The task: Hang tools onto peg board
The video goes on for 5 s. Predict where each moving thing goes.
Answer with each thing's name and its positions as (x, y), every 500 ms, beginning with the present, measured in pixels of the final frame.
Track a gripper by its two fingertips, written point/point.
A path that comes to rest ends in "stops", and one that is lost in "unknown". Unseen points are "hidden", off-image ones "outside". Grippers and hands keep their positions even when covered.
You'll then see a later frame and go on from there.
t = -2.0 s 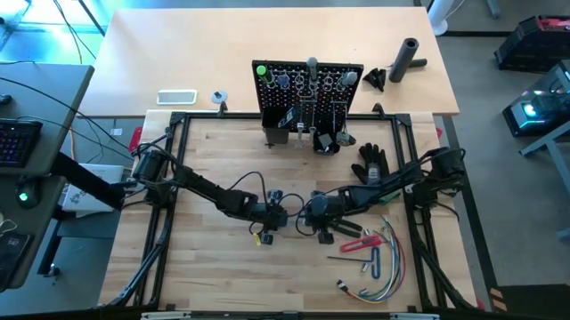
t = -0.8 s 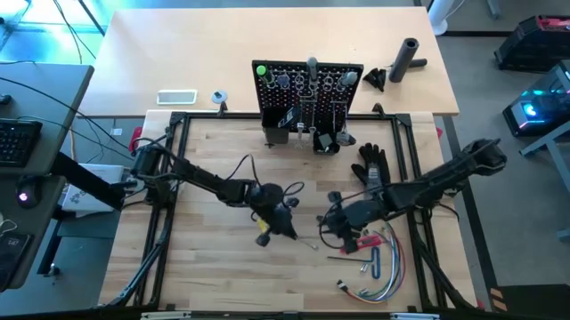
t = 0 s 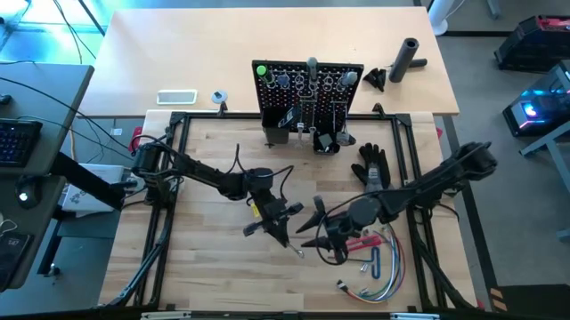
small silver wrench: (294, 249) (292, 249) (290, 250) (289, 251) (288, 252) (287, 253) (286, 253) hidden hidden hidden (320, 204)
robot's left gripper: (288, 246)/(288, 247) (287, 247)/(287, 247) (285, 250)/(284, 250) (282, 251)/(282, 251) (282, 252)/(281, 252) (281, 253)/(280, 253) (283, 251)/(279, 252) (286, 242)/(282, 244) (294, 227)/(291, 229) (300, 227)/(297, 230) (307, 218)/(306, 222)
robot's right gripper: (301, 245)/(297, 233) (290, 253)/(284, 243) (286, 250)/(285, 248) (288, 255)/(284, 249) (285, 256)/(281, 250) (284, 256)/(284, 254) (283, 253)/(282, 252) (294, 240)/(294, 240) (319, 220)/(319, 220) (333, 205)/(333, 205) (324, 203)/(324, 203)

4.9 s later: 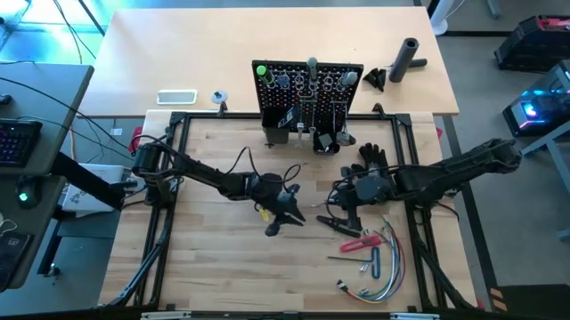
small silver wrench: (321, 204) (318, 206) (315, 206) (312, 203) (309, 201) (311, 187) (309, 164) (309, 155) (311, 161) (314, 167) (314, 171)
robot's left gripper: (305, 222)/(303, 225) (310, 209)/(310, 213) (309, 203)/(309, 210) (310, 198)/(310, 210) (310, 201)/(310, 201) (310, 185)/(310, 185) (308, 161)/(308, 161) (309, 151)/(309, 151) (310, 156)/(310, 156) (313, 165)/(313, 165) (315, 170)/(315, 170)
robot's right gripper: (326, 203)/(326, 203) (323, 205)/(323, 205) (321, 205)/(321, 205) (318, 203)/(318, 203) (313, 202)/(313, 202) (313, 190)/(313, 188) (316, 181)/(319, 170) (318, 181)/(321, 169) (317, 185)/(320, 173) (324, 183)/(327, 172) (319, 179)/(320, 167)

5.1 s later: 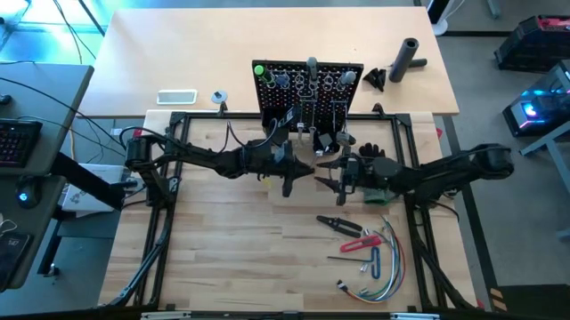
small silver wrench: (314, 172) (314, 172) (312, 169) (310, 165) (307, 159) (303, 148) (303, 146) stops
robot's left gripper: (315, 171)/(315, 171) (314, 174)/(314, 174) (315, 174)/(315, 174) (312, 170)/(312, 173) (307, 172)/(308, 181) (302, 182)/(302, 191) stops
robot's right gripper: (315, 177)/(316, 166) (303, 173)/(304, 167) (304, 172)/(305, 168) (306, 163)/(306, 163) (306, 157)/(306, 157) (303, 146)/(303, 146) (304, 146)/(304, 146) (304, 145)/(304, 144) stops

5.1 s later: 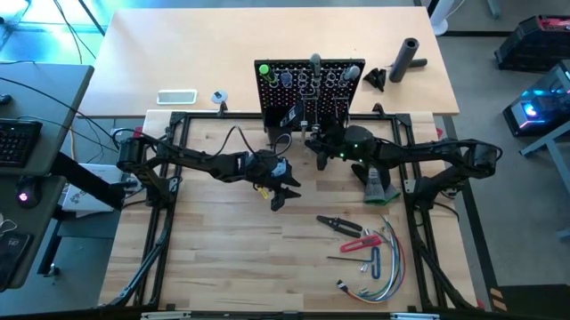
robot's left gripper: (300, 186)/(300, 195) (300, 187)/(300, 197) (299, 188)/(299, 197) (299, 188)/(300, 197) (299, 188)/(300, 197) (299, 188)/(299, 197) (299, 191)/(299, 200) (296, 195)/(296, 204) (295, 208)/(293, 218) (298, 220)/(295, 230) (307, 221)/(305, 231)
robot's right gripper: (306, 141)/(306, 141) (306, 141)/(306, 141) (307, 142)/(308, 142) (308, 139)/(308, 139) (309, 138)/(310, 137) (308, 140)/(310, 138) (313, 144)/(317, 139) (322, 157)/(326, 151) (338, 180)/(341, 174) (344, 220)/(345, 213) (346, 241)/(347, 233)

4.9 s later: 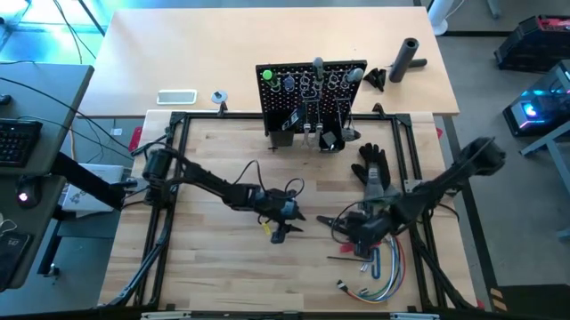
black pliers: (340, 226) (340, 226) (339, 225) (331, 224) (323, 222) (316, 222) stops
robot's left gripper: (305, 221)/(303, 231) (311, 219)/(309, 228) (313, 216)/(312, 225) (311, 219)/(309, 227) (305, 216)/(305, 224) (305, 215)/(305, 221) (306, 218)/(306, 219) (306, 220)/(306, 220) stops
robot's right gripper: (347, 239)/(348, 231) (345, 238)/(347, 230) (348, 232)/(349, 225) (337, 230)/(337, 226) (330, 230)/(331, 226) (330, 230)/(330, 226) (329, 231)/(330, 227) (327, 231)/(328, 227) (327, 230)/(327, 226) (334, 233)/(335, 225) (337, 234)/(338, 225)

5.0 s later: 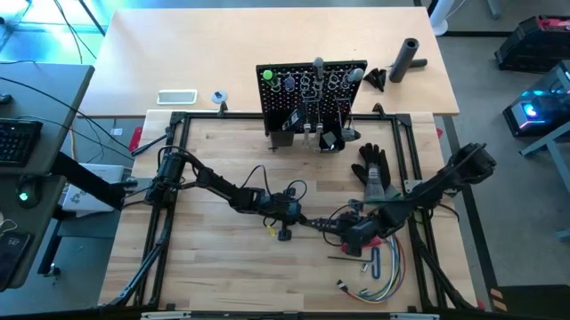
robot's left gripper: (302, 221)/(302, 221) (302, 221)/(302, 221) (302, 222)/(302, 222) (306, 218)/(305, 223) (304, 221)/(302, 230) (300, 230)/(298, 235) (297, 233)/(297, 233) (296, 231)/(296, 231) (295, 233)/(295, 233) (297, 232)/(297, 232) (299, 226)/(299, 226)
robot's right gripper: (337, 234)/(338, 225) (336, 236)/(337, 229) (337, 234)/(337, 231) (335, 233)/(335, 229) (330, 231)/(329, 227) (327, 229)/(327, 225) (326, 229)/(326, 229) (331, 233)/(330, 230) (328, 235)/(328, 226) (325, 228)/(326, 220) (323, 234)/(323, 223)

